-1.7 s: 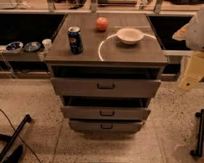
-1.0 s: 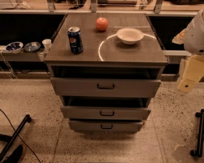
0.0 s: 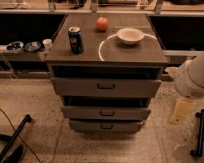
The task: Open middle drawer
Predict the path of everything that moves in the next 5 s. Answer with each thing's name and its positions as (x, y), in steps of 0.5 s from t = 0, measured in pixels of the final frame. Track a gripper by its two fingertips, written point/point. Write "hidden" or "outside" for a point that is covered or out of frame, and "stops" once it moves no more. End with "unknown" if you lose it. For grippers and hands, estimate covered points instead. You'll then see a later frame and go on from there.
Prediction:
robot gripper: (165, 70)/(173, 123) (154, 72)/(158, 120) (146, 77)/(149, 119) (139, 82)/(141, 120) (133, 87)/(134, 121) (134, 90)/(136, 124) (136, 93)/(138, 128) (135, 94)/(138, 129) (131, 98)/(135, 132) (127, 102)/(135, 135) (124, 105)/(134, 137)

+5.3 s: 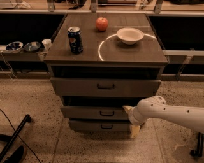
grey drawer with black handle: (106, 105) (106, 105) (106, 105) (106, 105) (106, 105) (106, 105) (106, 106) (106, 108) (106, 110) (106, 111) (106, 112)
robot gripper: (123, 107)/(132, 138) (121, 105)/(129, 134) (121, 103)/(128, 132) (121, 103)/(127, 131) (120, 104)/(126, 129) (121, 106)/(125, 127) (122, 108)/(127, 129) (122, 111)/(129, 134) (121, 114)/(129, 139) (119, 116)/(128, 141) (118, 118)/(127, 142)

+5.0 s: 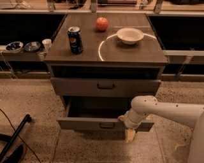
robot gripper: (118, 118)/(127, 142) (119, 120)/(128, 144) (120, 124)/(127, 142) (121, 121)/(129, 143) (124, 114)/(135, 145) (127, 110)/(135, 137) (127, 110)/(131, 125) (124, 113)/(126, 119) (120, 115)/(121, 118) (119, 118)/(121, 121) (120, 121)/(121, 123)

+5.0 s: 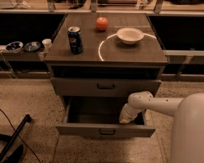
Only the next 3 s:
grey drawer with black handle: (106, 116) (106, 117) (106, 119) (106, 121) (106, 122) stops
robot gripper: (120, 121)/(121, 123) (119, 124)/(120, 126) (119, 126)/(120, 129) (119, 129)/(120, 132) (120, 132)/(121, 135) (122, 133)/(124, 136) (126, 130)/(128, 133)

